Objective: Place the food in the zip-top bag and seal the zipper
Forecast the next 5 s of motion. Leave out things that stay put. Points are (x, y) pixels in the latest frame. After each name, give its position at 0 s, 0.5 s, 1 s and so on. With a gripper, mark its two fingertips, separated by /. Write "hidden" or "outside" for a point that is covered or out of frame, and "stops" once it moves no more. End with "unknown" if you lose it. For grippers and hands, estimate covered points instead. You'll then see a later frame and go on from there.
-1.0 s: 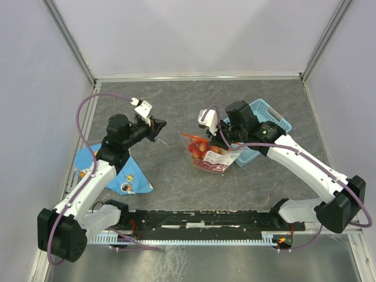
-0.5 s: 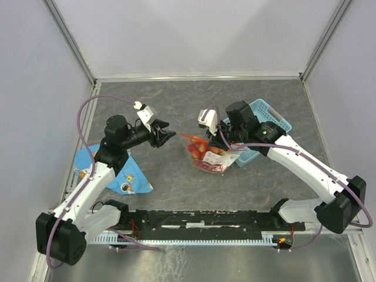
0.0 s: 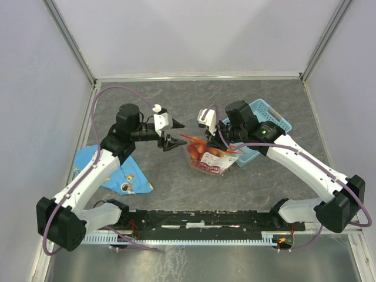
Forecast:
clear zip-top bag of fruit with red zipper: (209, 156) (210, 156) (206, 156) (198, 151) (189, 143) (184, 139) stops
robot's left gripper: (185, 127)/(187, 142) (192, 142)/(192, 146) (190, 142)/(190, 142) (181, 133)/(181, 133) (169, 124)/(169, 124) (162, 120)/(162, 120) (160, 122)/(161, 122) (148, 123)/(158, 129) (118, 124)/(140, 127) (100, 135)/(121, 134) (99, 135)/(120, 136)
robot's right gripper: (206, 144)/(206, 144) (204, 144)/(204, 144) (206, 143)/(206, 143) (214, 141)/(214, 141) (217, 139)/(217, 139) (215, 129)/(215, 129) (207, 132)/(207, 132) (206, 142)/(211, 133) (240, 134)/(261, 124) (269, 138)/(293, 140) (270, 137)/(294, 140)

